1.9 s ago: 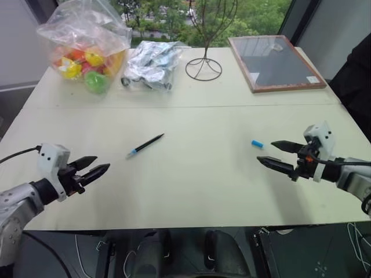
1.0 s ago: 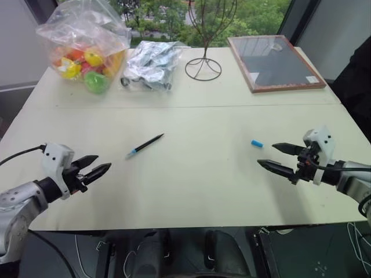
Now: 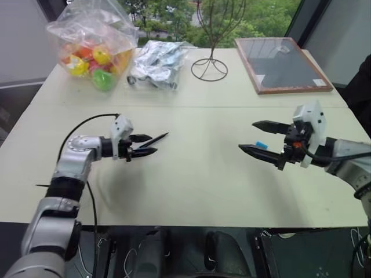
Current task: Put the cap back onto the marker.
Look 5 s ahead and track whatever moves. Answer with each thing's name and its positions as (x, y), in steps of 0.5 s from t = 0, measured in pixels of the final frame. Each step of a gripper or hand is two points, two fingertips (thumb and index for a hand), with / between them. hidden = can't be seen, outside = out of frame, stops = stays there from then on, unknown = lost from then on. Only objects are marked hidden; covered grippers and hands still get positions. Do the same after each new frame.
black marker with light blue end: (149, 144) (149, 144) (149, 144) (149, 144) (149, 144) (143, 136) (133, 131) (128, 137) (128, 136) (127, 138) (128, 134)
blue marker cap: (261, 145) (261, 145) (261, 145) (261, 145) (261, 145) (260, 144) (259, 144) (257, 143) (257, 143) (257, 144) (255, 139)
left gripper: (152, 138)/(158, 149) (158, 131)/(163, 141) (157, 131)/(163, 142) (159, 134)/(164, 144) (158, 137)/(161, 141) (152, 130)/(154, 134) (144, 125)/(146, 129) (137, 130)/(140, 134) (138, 130)/(140, 134) (138, 131)/(140, 135) (139, 127)/(141, 132)
right gripper: (252, 124)/(238, 145) (254, 123)/(238, 145) (248, 118)/(232, 139) (247, 119)/(230, 140) (248, 120)/(232, 140) (265, 124)/(248, 143) (277, 133)/(263, 149) (264, 135)/(252, 149) (263, 136)/(251, 152) (258, 142)/(255, 147) (256, 137)/(254, 142)
human hand: outside (350, 65)/(345, 69) (336, 86)/(332, 83) (336, 85)/(331, 82) (333, 81)/(327, 78) (330, 79)/(324, 76) (327, 76)/(322, 75) (328, 78)/(325, 75) outside outside outside

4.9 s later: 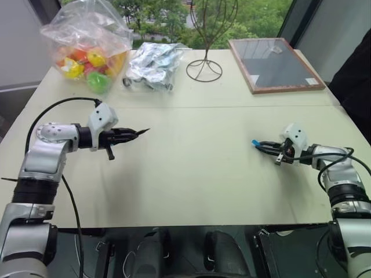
black marker with light blue end: (126, 138) (136, 115) (158, 122) (177, 126) (181, 126) (183, 126) (181, 126) (181, 126) (183, 128) (181, 127) (177, 124)
blue marker cap: (257, 144) (249, 120) (232, 122) (217, 124) (213, 125) (211, 126) (211, 126) (211, 125) (209, 128) (203, 126) (200, 122)
left gripper: (137, 132)/(139, 136) (148, 109)/(150, 114) (169, 118)/(171, 122) (188, 124)/(189, 128) (191, 124)/(192, 128) (192, 123)/(193, 127) (191, 123)/(192, 127) (191, 123)/(191, 128) (192, 126)/(193, 130) (191, 125)/(192, 129) (189, 121)/(189, 125)
right gripper: (258, 142)/(255, 147) (250, 118)/(248, 122) (233, 119)/(231, 124) (217, 121)/(217, 127) (213, 122)/(213, 128) (212, 123)/(211, 129) (212, 122)/(210, 129) (211, 122)/(210, 128) (209, 125)/(208, 130) (204, 123)/(203, 129) (200, 119)/(200, 125)

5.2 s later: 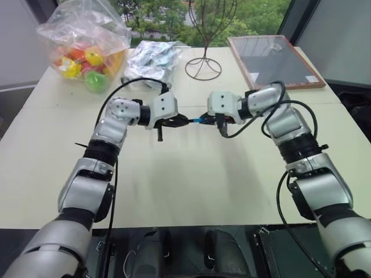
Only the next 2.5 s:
black marker with light blue end: (176, 122) (179, 123) (156, 123) (123, 136) (124, 149) (128, 150)
blue marker cap: (199, 120) (202, 121) (174, 118) (133, 120) (130, 131) (134, 132)
left gripper: (188, 119)/(189, 123) (191, 120)/(192, 124) (164, 118)/(166, 122) (126, 127)/(130, 130) (117, 135)/(126, 137) (100, 123)/(125, 128)
right gripper: (199, 118)/(199, 123) (203, 118)/(202, 123) (220, 106)/(218, 126) (244, 99)/(231, 115) (241, 107)/(227, 120) (249, 101)/(234, 114)

